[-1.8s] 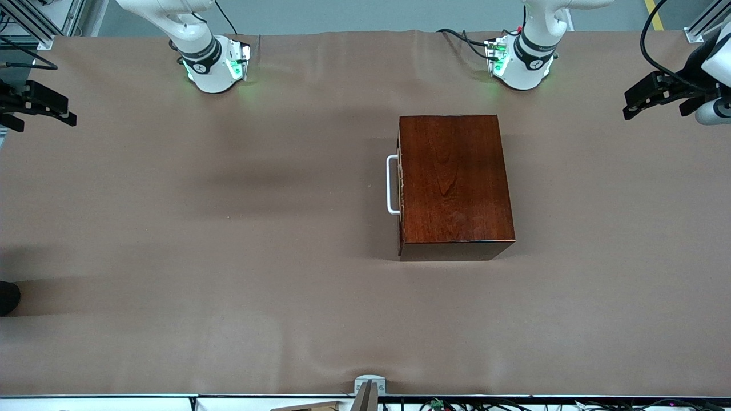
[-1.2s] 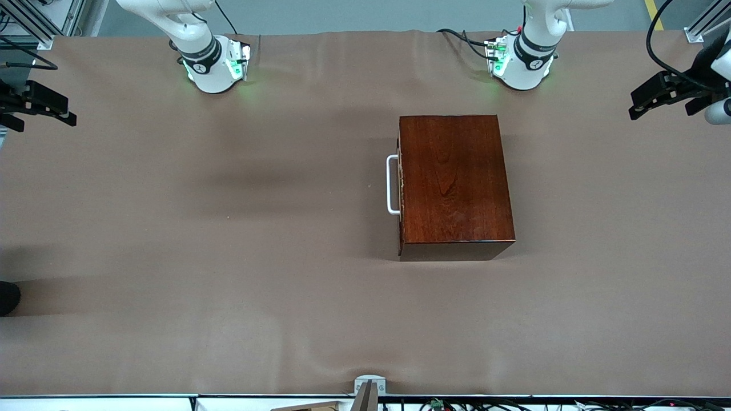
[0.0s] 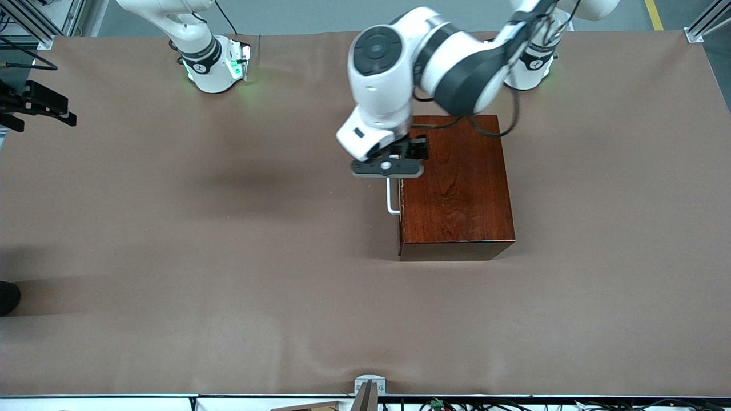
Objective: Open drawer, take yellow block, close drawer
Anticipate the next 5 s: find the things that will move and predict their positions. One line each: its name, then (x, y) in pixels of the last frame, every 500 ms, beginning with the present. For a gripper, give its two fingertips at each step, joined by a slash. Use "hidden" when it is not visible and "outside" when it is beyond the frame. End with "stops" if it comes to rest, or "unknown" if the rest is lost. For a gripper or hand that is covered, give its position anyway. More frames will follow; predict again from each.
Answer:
wooden drawer with white handle: (444, 186) (444, 186) (444, 186) (444, 186) (444, 186) (438, 186) (425, 186) (413, 186) (403, 186) (396, 187) (395, 187)
yellow block: hidden hidden hidden hidden hidden hidden hidden (384, 175) (378, 175) (370, 176) (369, 176)
robot's left gripper: (372, 163)/(411, 164) (349, 173)/(383, 174) (360, 176)/(390, 176) (364, 181)/(394, 179) (360, 186)/(390, 182) (353, 188)/(383, 183) (335, 189)/(365, 183) (325, 190)/(356, 183) (317, 191)/(348, 183) (309, 191)/(340, 185) (303, 187)/(336, 180)

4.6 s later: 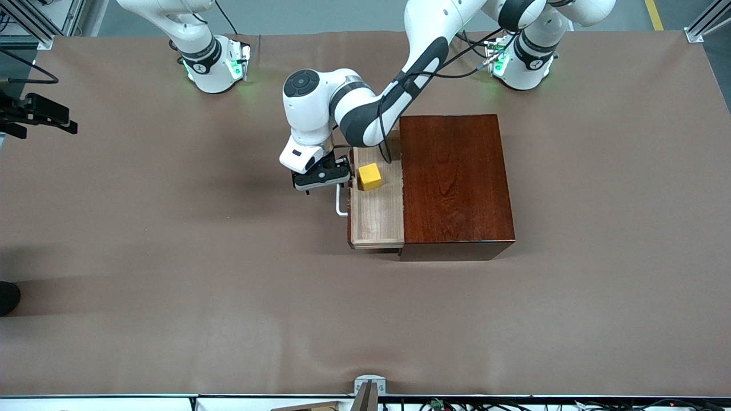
robot's left gripper: (308, 191)/(340, 185) (303, 185)/(337, 178) (339, 178)/(379, 166) (422, 167)/(464, 147) (492, 159)/(539, 138) (563, 140)/(615, 122) (600, 128)/(656, 116) (668, 112)/(726, 107) (674, 109)/(730, 107) (620, 120)/(674, 124) (615, 117)/(667, 120)
robot's right gripper: (27, 133)/(74, 129) (23, 135)/(70, 131) (27, 136)/(73, 132) (36, 128)/(80, 134) (70, 129)/(109, 147) (119, 134)/(153, 161) (173, 138)/(200, 169) (223, 143)/(241, 179) (269, 151)/(281, 186) (325, 155)/(331, 190) (345, 153)/(352, 186)

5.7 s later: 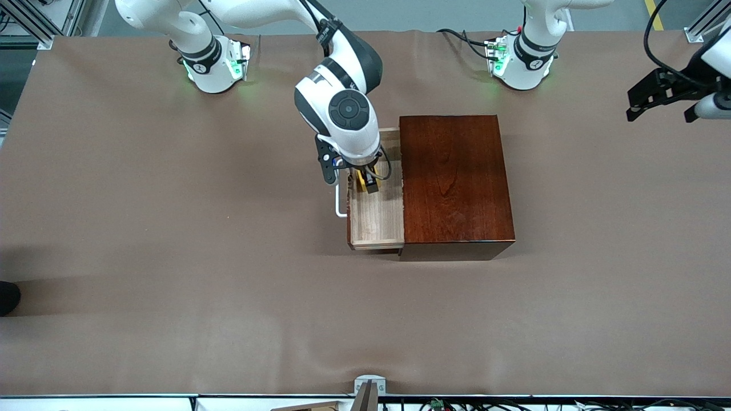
yellow block: (368, 177) (368, 177) (366, 175) (346, 176) (303, 187) (254, 192) (217, 194) (195, 199) (187, 205) (179, 212) (162, 219)
robot's left gripper: (630, 118)/(684, 118) (643, 117)/(697, 116) (648, 118)/(702, 116) (652, 115)/(706, 113) (654, 108)/(709, 106) (623, 109)/(677, 108) (482, 124)/(529, 126) (370, 160)/(409, 153) (321, 169)/(355, 155) (297, 188)/(324, 170) (299, 198)/(320, 177)
robot's right gripper: (363, 154)/(371, 185) (366, 157)/(374, 184) (369, 163)/(374, 180) (349, 162)/(355, 181) (300, 172)/(308, 192) (252, 184)/(264, 202) (198, 183)/(217, 193) (184, 193)/(204, 199) (175, 197)/(194, 202) (167, 207)/(186, 211) (152, 214)/(170, 217)

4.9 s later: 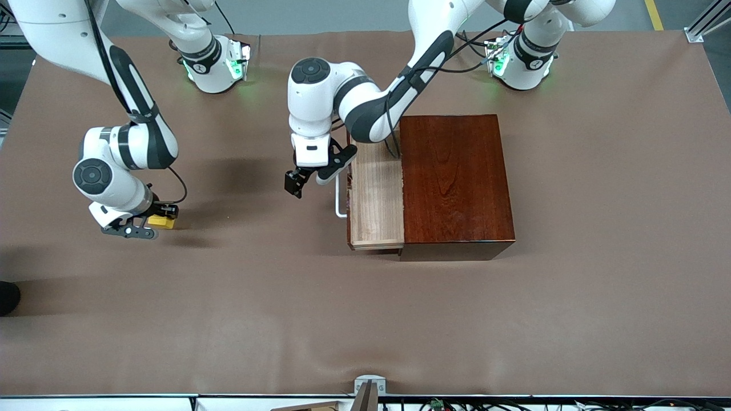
wooden drawer with white handle: (395, 187) (395, 187) (398, 187) (414, 186) (437, 186) (439, 186) stops
robot's left gripper: (298, 196)/(320, 176) (310, 205)/(329, 183) (316, 204)/(333, 181) (337, 205)/(352, 180) (361, 204)/(374, 176) (377, 206)/(388, 176) (382, 202)/(392, 171) (386, 202)/(396, 171) (388, 204)/(398, 173) (406, 193)/(424, 159) (455, 186)/(480, 151)
robot's right gripper: (151, 214)/(169, 216) (155, 214)/(176, 216) (146, 209)/(176, 212) (134, 197)/(168, 202) (104, 188)/(143, 190) (58, 180)/(104, 182) (40, 168)/(89, 167) (27, 142)/(78, 141) (43, 129)/(91, 129) (25, 130)/(76, 130) (18, 130)/(70, 131)

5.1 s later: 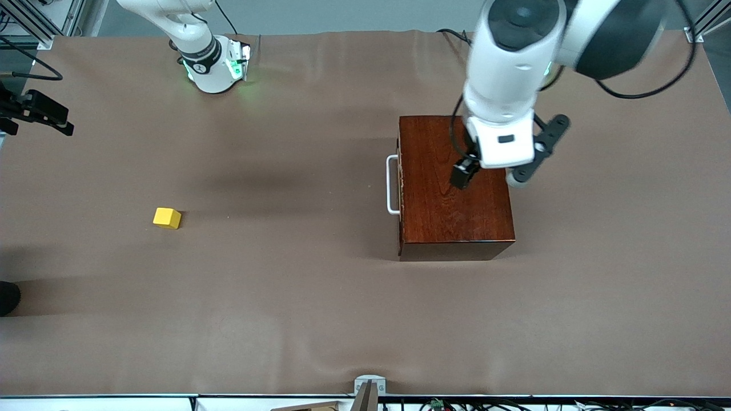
robot's left gripper: (465, 183)/(492, 150) (521, 177)/(558, 150) (592, 149)/(636, 130) (642, 142)/(691, 129) (665, 134)/(716, 125) (662, 131)/(715, 124) (640, 129)/(694, 125) (630, 125)/(684, 123) (620, 135)/(672, 134) (618, 124)/(669, 123) (624, 120)/(677, 120)

